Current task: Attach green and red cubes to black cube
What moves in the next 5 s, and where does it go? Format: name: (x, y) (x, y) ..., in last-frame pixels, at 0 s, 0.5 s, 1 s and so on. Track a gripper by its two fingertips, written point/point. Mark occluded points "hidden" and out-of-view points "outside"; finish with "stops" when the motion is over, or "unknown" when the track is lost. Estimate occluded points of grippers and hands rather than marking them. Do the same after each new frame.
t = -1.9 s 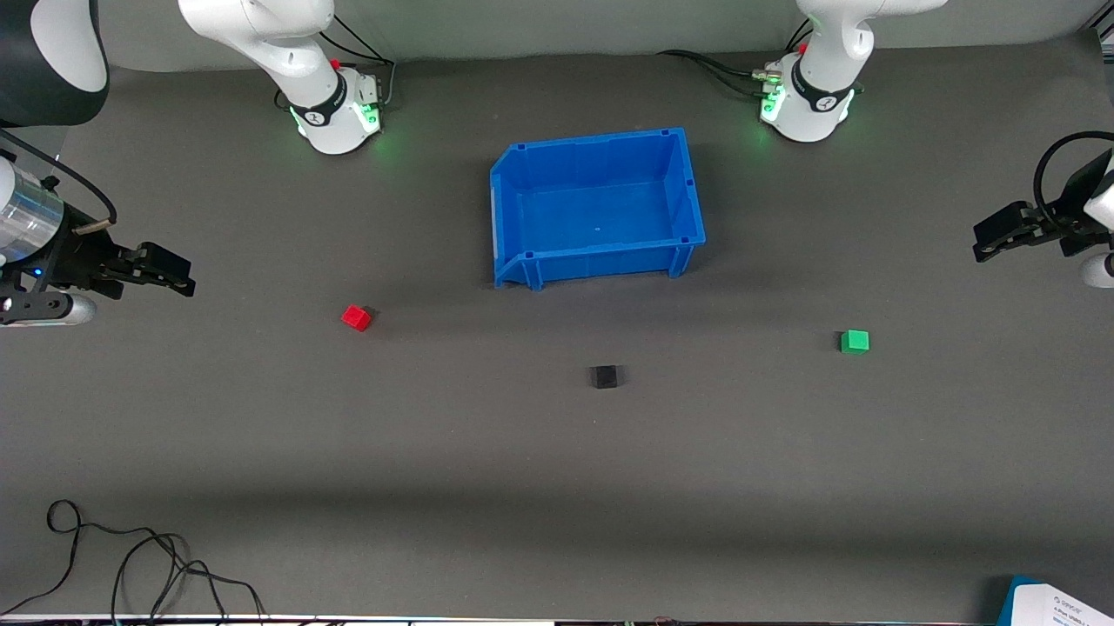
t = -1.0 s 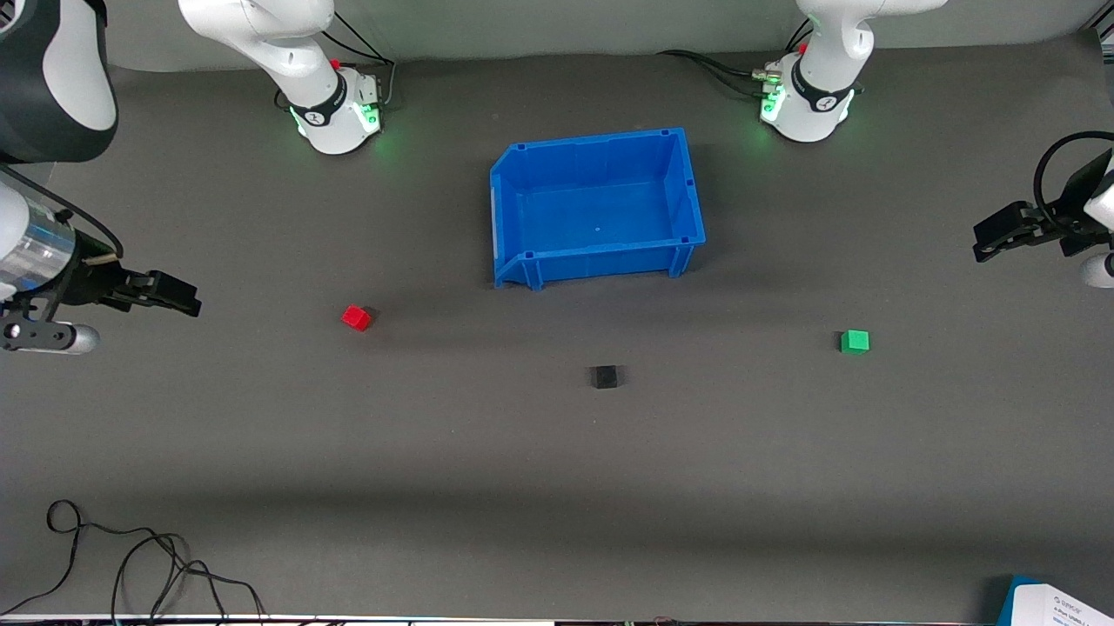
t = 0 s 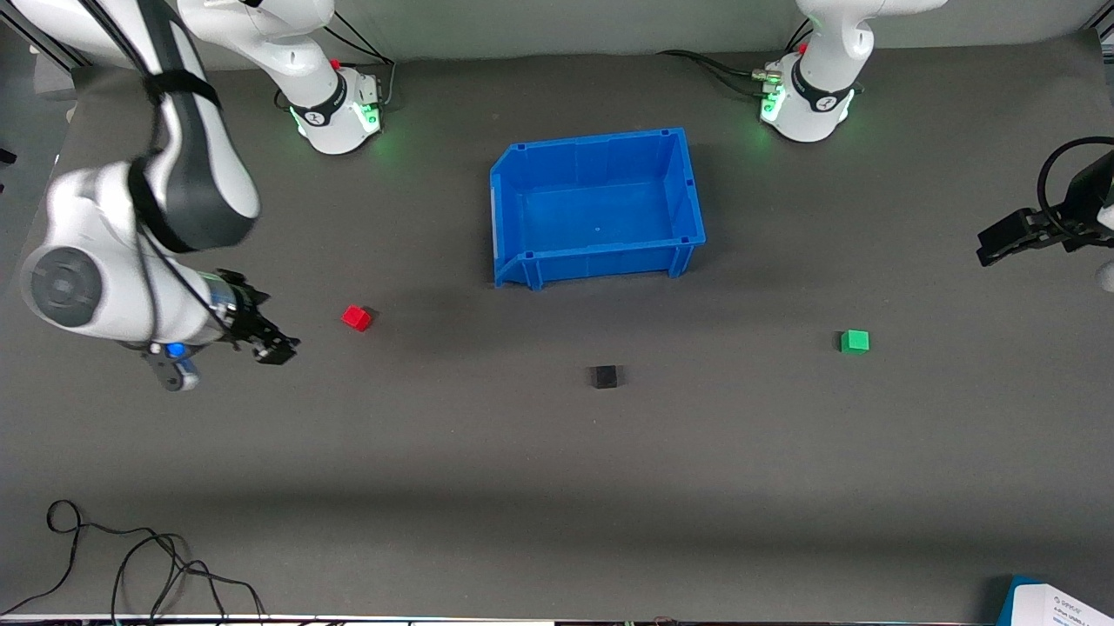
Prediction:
green cube: (855, 341) (855, 341) (855, 341) (855, 341) (855, 341) (855, 341) (855, 341) (855, 341) (855, 342) (855, 345) (834, 350)
robot's left gripper: (981, 261)/(1058, 246) (983, 277)/(1038, 235) (997, 298)/(1027, 242) (977, 331)/(989, 276) (937, 339)/(944, 289) (923, 360)/(919, 310) (884, 361)/(879, 316) (864, 366)/(858, 323) (858, 366)/(854, 328) (855, 357)/(853, 340) (853, 366)/(851, 348)
robot's right gripper: (267, 302)/(295, 343) (295, 313)/(310, 360) (324, 302)/(335, 346) (351, 304)/(376, 339) (338, 305)/(369, 333) (341, 305)/(366, 328) (328, 311)/(355, 332) (329, 311)/(356, 332) (333, 313)/(356, 332) stops

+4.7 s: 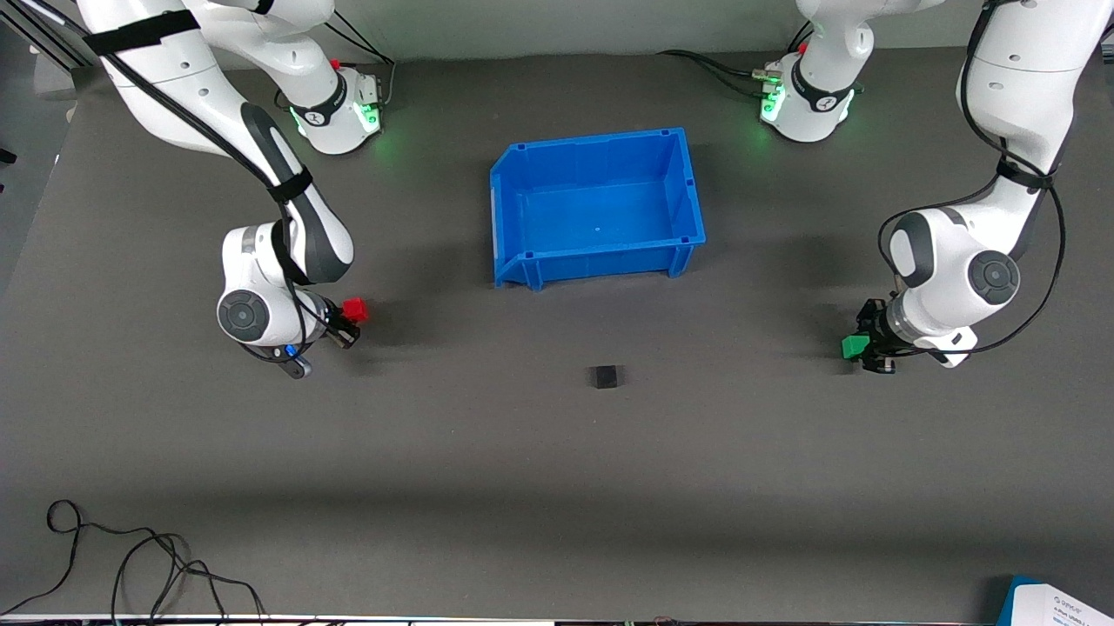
red cube: (353, 309) (354, 309) (355, 309) (355, 306) (359, 311) (399, 343) (482, 378) (556, 389) (572, 379) (574, 385) (581, 383)
green cube: (855, 346) (824, 352) (793, 358) (760, 358) (740, 356) (735, 358) (732, 360) (721, 358) (706, 360) (689, 363) (667, 368)
robot's left gripper: (856, 358)/(854, 341) (844, 370)/(842, 352) (795, 372)/(794, 353) (755, 369)/(754, 350) (740, 368)/(739, 349) (735, 371)/(734, 353) (734, 373)/(733, 354) (722, 369)/(722, 351) (708, 370)/(709, 352) (689, 374)/(690, 356) (667, 378)/(668, 360)
robot's right gripper: (341, 313)/(353, 323) (335, 308)/(361, 330) (337, 302)/(365, 327) (343, 304)/(362, 321) (347, 308)/(360, 320) (395, 337)/(405, 353) (476, 377)/(481, 396) (553, 382)/(556, 402) (567, 366)/(569, 385) (570, 377)/(571, 397) (578, 373)/(579, 393)

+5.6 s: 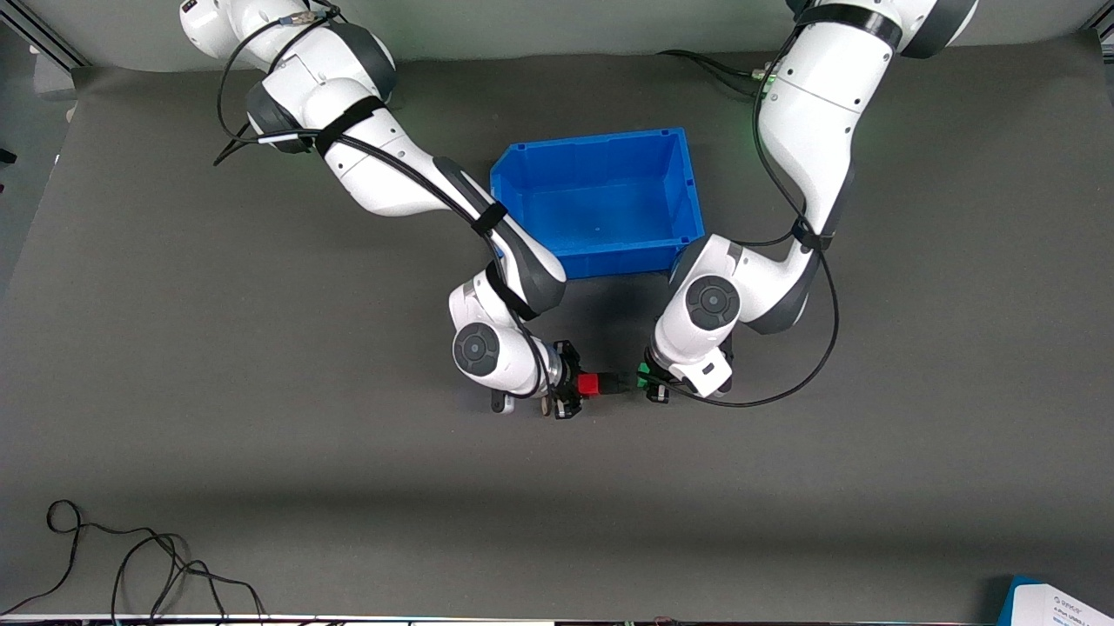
robot's left gripper: (648, 387)/(649, 369) (639, 389)/(640, 372) (639, 391)/(640, 374) (640, 393)/(641, 375) (640, 394)/(641, 377) (641, 404)/(644, 367) (689, 426)/(691, 379) (777, 407)/(791, 359) (897, 361)/(929, 315) (1020, 288)/(1072, 250) (980, 268)/(1045, 243)
robot's right gripper: (585, 377)/(585, 396) (592, 378)/(592, 398) (593, 378)/(594, 398) (595, 378)/(595, 398) (594, 374)/(594, 401) (591, 367)/(592, 412) (567, 370)/(574, 420) (495, 333)/(517, 378) (413, 306)/(446, 345) (303, 298)/(354, 320) (194, 286)/(255, 289)

